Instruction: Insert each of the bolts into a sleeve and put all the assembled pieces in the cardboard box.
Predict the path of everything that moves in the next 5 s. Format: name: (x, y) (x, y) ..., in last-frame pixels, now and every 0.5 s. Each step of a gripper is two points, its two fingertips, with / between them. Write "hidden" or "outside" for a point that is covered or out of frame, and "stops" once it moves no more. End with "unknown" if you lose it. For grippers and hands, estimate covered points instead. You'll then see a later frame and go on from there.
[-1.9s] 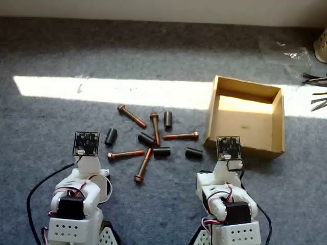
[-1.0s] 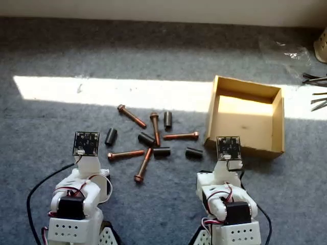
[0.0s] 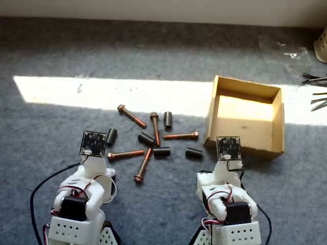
left gripper: (97, 171)/(103, 172) (93, 163)/(99, 163) (92, 164)/(98, 164) (92, 170)/(98, 170) (92, 173)/(98, 173) stops
right gripper: (212, 173)/(217, 173) (211, 167)/(217, 167) (210, 164)/(216, 163) (211, 167)/(216, 164) (215, 168)/(220, 165) (218, 159)/(223, 156) (205, 150)/(209, 146) (196, 154)/(199, 147) (193, 160)/(196, 146) stops

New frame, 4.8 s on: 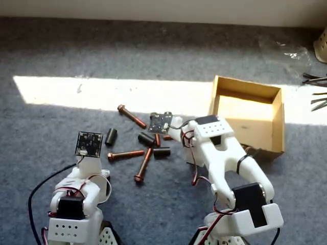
black cylindrical sleeve: hidden hidden hidden (187, 146) (182, 139) (178, 138) (175, 143) (181, 148) (188, 148) (191, 148) (196, 148)
left gripper: (92, 173)/(98, 173) (92, 173)/(98, 173) (92, 173)/(98, 173) (92, 171)/(98, 172) (92, 170)/(98, 171) (92, 170)/(97, 171) (92, 168)/(97, 170) (88, 164)/(94, 165) (83, 156)/(89, 158) (89, 147)/(95, 150) (102, 138)/(107, 141)
right gripper: (193, 160)/(196, 144) (193, 159)/(195, 146) (192, 157)/(195, 148) (187, 152)/(193, 145) (179, 142)/(186, 136) (174, 141)/(182, 135) (172, 147)/(180, 141) (177, 151)/(186, 145) (184, 151)/(193, 146) (187, 151)/(197, 146) (191, 151)/(201, 147)

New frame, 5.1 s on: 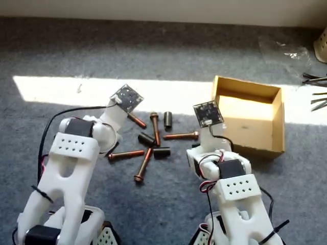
black cylindrical sleeve: (197, 149) (197, 146) (197, 146) (200, 146) (200, 145) (200, 145) (200, 145) (200, 145) (200, 145) (198, 145) (189, 140)
copper-colored bolt: (132, 116) (132, 116) (132, 116) (132, 116) (132, 116) (132, 116) (133, 116) (133, 115) (134, 114) (132, 111) (126, 104)
left gripper: (105, 136)/(109, 140) (110, 125)/(117, 129) (112, 128)/(126, 125) (112, 132)/(128, 123) (113, 127)/(130, 117) (114, 120)/(132, 110) (119, 119)/(133, 109) (123, 117)/(134, 108) (126, 112)/(133, 108) (127, 106)/(135, 104) (122, 97)/(130, 97)
right gripper: (192, 151)/(202, 148) (192, 148)/(202, 145) (192, 148)/(202, 145) (195, 147)/(205, 145) (195, 147)/(205, 144) (195, 147)/(205, 144) (195, 147)/(205, 144) (195, 147)/(205, 144) (195, 147)/(205, 144) (193, 146)/(203, 143) (183, 142)/(194, 138)

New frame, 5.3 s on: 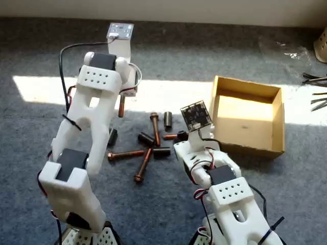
black cylindrical sleeve: (183, 138) (174, 138) (170, 135) (170, 130) (160, 133) (152, 138) hidden hidden hidden hidden hidden
copper-colored bolt: (123, 99) (125, 91) (131, 94) (134, 99) (144, 107) (141, 107) (143, 108) (146, 109) (149, 112) (151, 116) (154, 120)
left gripper: (120, 92)/(127, 92) (121, 82)/(129, 83) (127, 86)/(136, 87) (130, 93)/(141, 93) (139, 102)/(151, 103) (135, 102)/(149, 102) (138, 103)/(151, 103) (141, 104)/(154, 104) (144, 106)/(156, 107) (146, 111)/(159, 112) (149, 115)/(161, 117)
right gripper: (176, 139)/(188, 135) (167, 140)/(179, 135) (164, 136)/(175, 131) (163, 129)/(175, 125) (153, 133)/(166, 127) (149, 139)/(156, 132) (150, 138)/(157, 131) (151, 137)/(159, 130) (153, 136)/(160, 130) (154, 136)/(163, 129) (156, 135)/(166, 129)

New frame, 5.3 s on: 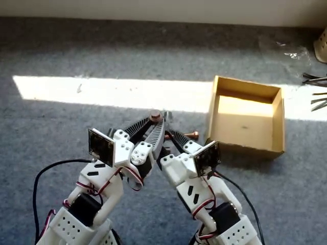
black cylindrical sleeve: hidden hidden hidden hidden (161, 134) (172, 135) (190, 129) (211, 117) hidden hidden hidden
copper-colored bolt: (156, 123) (158, 125) (160, 125) (161, 125) (161, 130) (172, 132) (189, 126) (211, 116) (218, 119) (221, 125) (224, 126)
left gripper: (150, 118)/(163, 119) (152, 119)/(165, 121) (153, 117)/(167, 121) (154, 114)/(169, 121) (153, 115)/(179, 126) (126, 108)/(136, 111) (108, 115)/(112, 116) (95, 133)/(100, 134) (94, 142)/(99, 143) (95, 150)/(100, 151) (93, 142)/(98, 143)
right gripper: (157, 135)/(167, 129) (157, 135)/(168, 129) (157, 134)/(168, 128) (157, 134)/(169, 128) (156, 134)/(168, 129) (166, 134)/(179, 129) (182, 127)/(196, 124) (204, 116)/(217, 115) (212, 116)/(224, 116) (216, 119)/(227, 119) (220, 118)/(230, 119)

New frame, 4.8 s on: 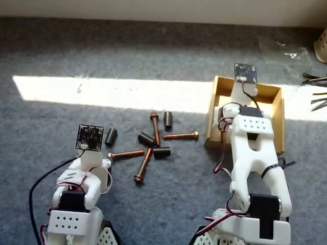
copper-colored bolt: (223, 129) (225, 120) (222, 125) (221, 125) (217, 125) (216, 126) hidden hidden hidden hidden hidden
left gripper: (96, 154)/(101, 155) (88, 123)/(93, 124) (84, 115)/(89, 115) (90, 129)/(95, 129) (95, 148)/(100, 149) (96, 155)/(101, 156) (96, 159)/(101, 160) stops
right gripper: (219, 120)/(229, 121) (221, 115)/(231, 115) (218, 120)/(228, 120) (217, 119)/(229, 120) (218, 113)/(232, 114) (219, 100)/(233, 100) (215, 100)/(227, 100) (213, 101)/(223, 100) (213, 101)/(222, 101) (212, 102)/(222, 101) (212, 104)/(222, 104)

